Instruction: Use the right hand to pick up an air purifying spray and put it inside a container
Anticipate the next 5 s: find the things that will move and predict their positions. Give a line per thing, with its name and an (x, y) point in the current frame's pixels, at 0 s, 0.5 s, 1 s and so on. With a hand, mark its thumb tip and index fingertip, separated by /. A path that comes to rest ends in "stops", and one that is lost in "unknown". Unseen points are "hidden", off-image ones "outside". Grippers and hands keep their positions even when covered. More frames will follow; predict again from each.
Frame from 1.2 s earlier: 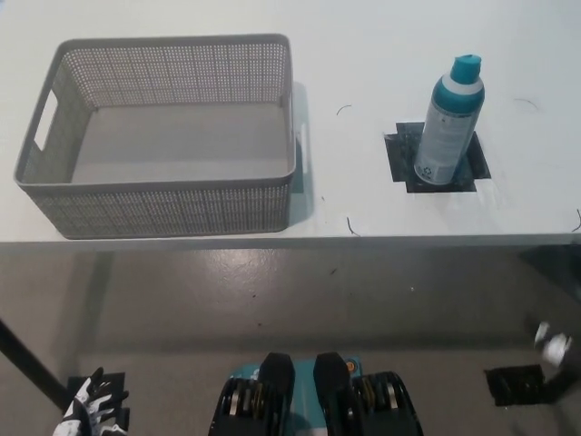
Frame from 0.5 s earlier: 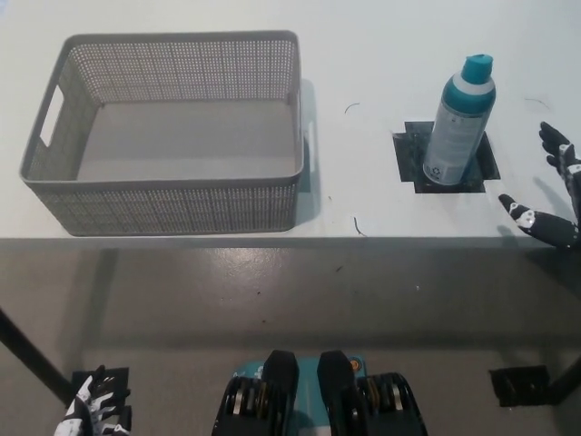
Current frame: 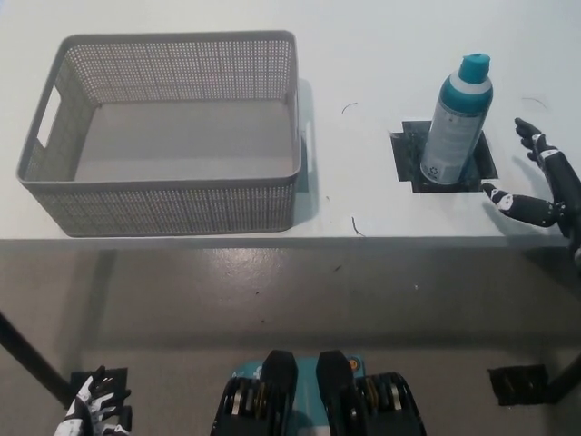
teal and white spray can: (458, 122) (458, 122) (438, 113) (392, 102) (399, 75) (320, 27) (247, 10) (237, 60) (239, 116) stops
left robot hand: (103, 367)/(130, 391) (103, 362)/(131, 388) (105, 355)/(131, 379) (110, 352)/(135, 377) (113, 353)/(137, 376) (115, 352)/(140, 377) (119, 352)/(144, 377) (122, 352)/(146, 376) (124, 353)/(147, 378) (124, 356)/(147, 380) (122, 361)/(147, 387)
right robot hand: (485, 185)/(517, 120) (466, 187)/(490, 123) (425, 163)/(456, 113) (379, 130)/(408, 86) (382, 92)/(423, 79) (317, 33)/(365, 29) (246, 6)/(296, 0) (216, 37)/(257, 8) (212, 59)/(244, 13) (252, 59)/(287, 12) (400, 208)/(426, 138)

